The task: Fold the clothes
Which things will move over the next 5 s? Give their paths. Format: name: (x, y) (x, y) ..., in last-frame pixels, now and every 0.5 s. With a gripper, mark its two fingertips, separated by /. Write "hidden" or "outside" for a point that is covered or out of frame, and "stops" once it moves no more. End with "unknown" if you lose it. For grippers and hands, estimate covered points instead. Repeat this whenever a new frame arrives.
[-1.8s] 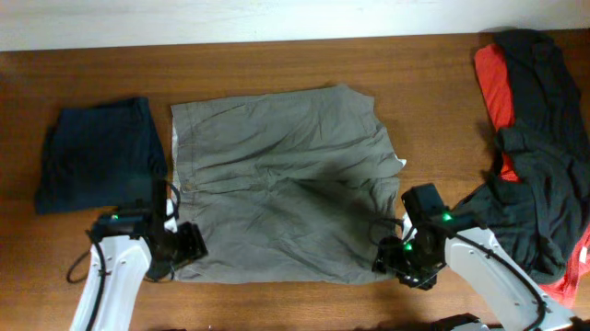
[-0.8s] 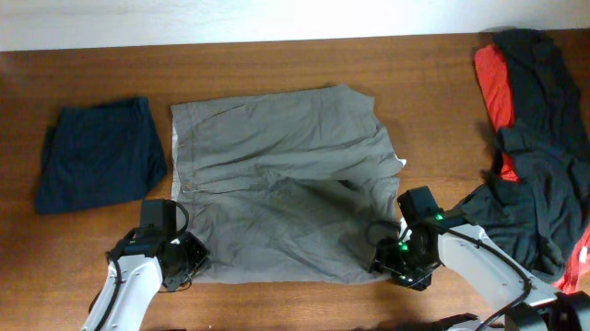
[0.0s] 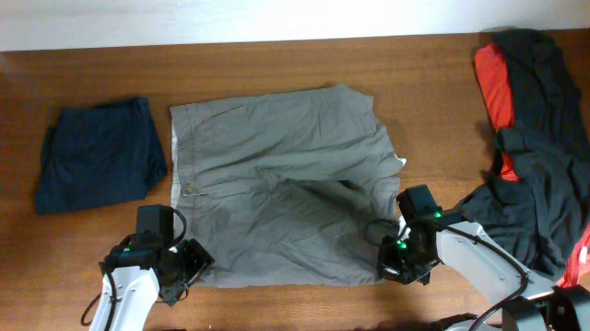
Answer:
grey shorts: (281, 189) (281, 189) (281, 190) (281, 186) (289, 176) (298, 164) (294, 155) (283, 151) stops
robot's left gripper: (184, 287)/(208, 262) (180, 282)/(196, 260) (184, 278)/(192, 266) (184, 260)/(184, 260) (186, 257)/(186, 256) (182, 172)/(182, 172) (181, 153)/(181, 152) (160, 152)/(165, 148) (141, 178)/(174, 150) (172, 185)/(209, 163) (183, 188)/(220, 168)
robot's right gripper: (381, 275)/(382, 276) (381, 275)/(382, 276) (381, 276)/(382, 277) (393, 257)/(394, 258) (437, 217)/(438, 218) (424, 129)/(425, 129) (397, 96)/(397, 96) (367, 77)/(378, 76) (388, 116)/(425, 122) (360, 146)/(395, 146) (352, 137)/(383, 137)

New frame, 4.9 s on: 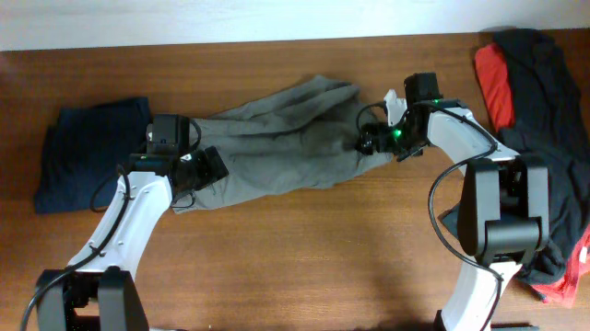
grey shorts: (277, 149) (289, 151) (313, 165) (322, 165) (326, 164) (329, 164) stops
robot's left gripper: (182, 188)/(220, 168) (186, 195)/(223, 175) (188, 188)/(224, 171) (197, 181)/(232, 164) (197, 181)/(234, 166) (210, 176)/(238, 166) (231, 179)/(247, 175) (235, 195)/(251, 191) (205, 178)/(240, 170) (205, 179)/(240, 166) (230, 175)/(246, 168)
robot's right gripper: (356, 145)/(390, 146) (381, 173)/(382, 173) (420, 202)/(421, 202) (422, 186)/(426, 187) (430, 121)/(450, 127) (357, 118)/(358, 118) (334, 122)/(337, 121) (328, 120)/(339, 118) (344, 111)/(364, 108) (327, 155)/(345, 149) (330, 171)/(348, 166)

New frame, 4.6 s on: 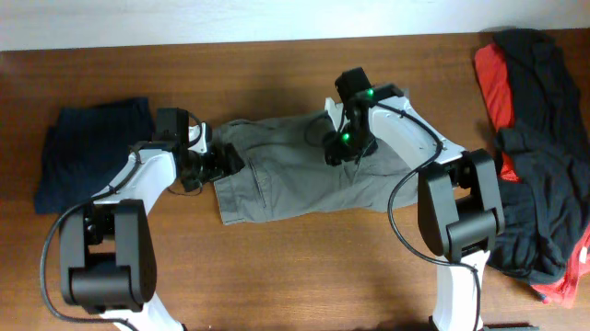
grey shorts: (331, 164) (333, 164) (331, 165) (331, 166) (312, 172) (281, 176) (273, 173) (266, 170) (264, 169) (267, 167) (274, 164)
robot's left gripper: (211, 178)/(244, 165) (231, 177)/(246, 170) (219, 195)/(243, 185) (237, 188)/(242, 186) (211, 207)/(211, 206) (180, 187)/(180, 186) (171, 175)/(172, 174) (184, 169)/(185, 168) (207, 163)/(208, 163) (210, 161)/(211, 161) (208, 158)/(209, 158)
robot's right gripper: (327, 161)/(345, 156) (330, 171)/(348, 166) (330, 171)/(348, 166) (330, 171)/(348, 166) (332, 165)/(348, 161) (295, 177)/(306, 173) (266, 190)/(276, 185) (249, 204)/(258, 200) (238, 213)/(247, 210) (239, 210)/(247, 208) (321, 154)/(331, 156)

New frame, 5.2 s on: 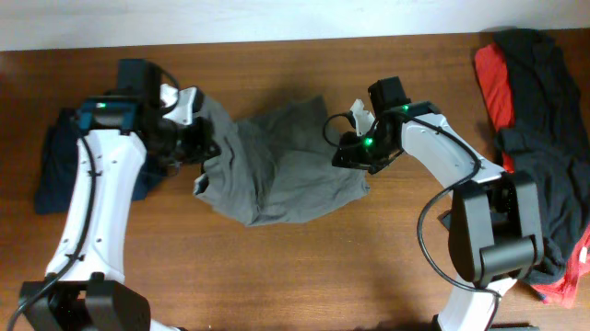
grey shorts: (277, 163) (291, 157) (296, 150) (294, 150) (293, 152) (294, 153) (297, 153) (295, 155) (295, 161) (305, 160) (318, 156)
robot's left gripper: (220, 150)/(221, 149) (256, 136)/(257, 136) (302, 130)/(303, 131) (309, 139)/(314, 140) (303, 122)/(319, 122) (262, 118)/(283, 116) (247, 122)/(268, 120) (249, 163)/(268, 161) (242, 194)/(260, 192) (258, 207)/(277, 207) (258, 174)/(290, 180)
robot's right gripper: (334, 163)/(345, 164) (341, 174)/(352, 175) (325, 178)/(336, 177) (322, 180)/(333, 179) (326, 186)/(334, 185) (367, 152)/(382, 151) (344, 140)/(361, 138) (315, 178)/(329, 174) (324, 195)/(340, 191) (358, 176)/(377, 174) (369, 171)/(390, 170)

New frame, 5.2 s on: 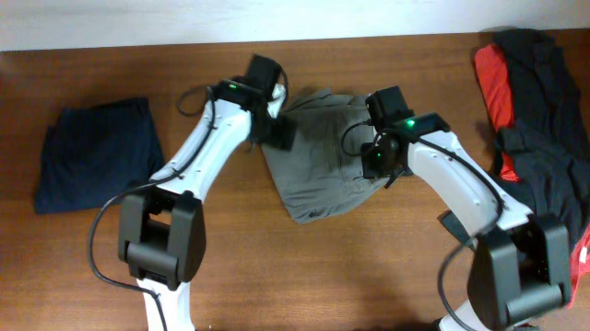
grey shorts: (323, 154) (319, 154) (313, 161) (313, 171) (312, 171) (312, 171) (317, 177) (227, 147) (141, 113) (103, 111) (107, 125)
robot's left gripper: (253, 130)/(290, 139) (250, 88)/(283, 96) (250, 174)/(258, 175) (250, 202)/(268, 202) (253, 138)/(287, 152) (260, 141)/(291, 156) (290, 162)/(290, 162) (198, 131)/(200, 132) (104, 101)/(107, 101) (68, 110)/(71, 110) (70, 126)/(73, 126)
robot's right gripper: (369, 167)/(391, 166) (362, 177)/(384, 176) (361, 177)/(384, 176) (365, 176)/(390, 174) stops

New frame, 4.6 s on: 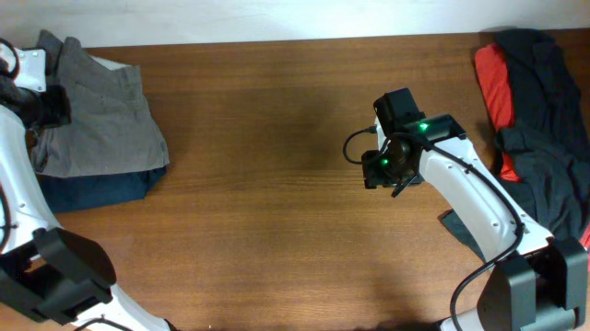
grey shorts: (98, 112) (109, 128) (107, 138) stops
robot's left gripper: (61, 111)/(64, 110) (67, 128)/(70, 128) (4, 160)/(46, 135) (88, 119)/(122, 102) (193, 125)/(231, 123) (184, 150)/(231, 152) (155, 140)/(216, 153) (131, 186)/(188, 188) (129, 174)/(181, 172) stops
robot's right gripper: (367, 179)/(392, 177) (367, 179)/(392, 177) (367, 179)/(392, 177) (357, 177)/(400, 174) (362, 157)/(405, 156) (386, 176)/(436, 181) (412, 189)/(467, 192) (388, 159)/(438, 164) (409, 153)/(459, 162) (430, 166)/(483, 178) (409, 174)/(461, 180)

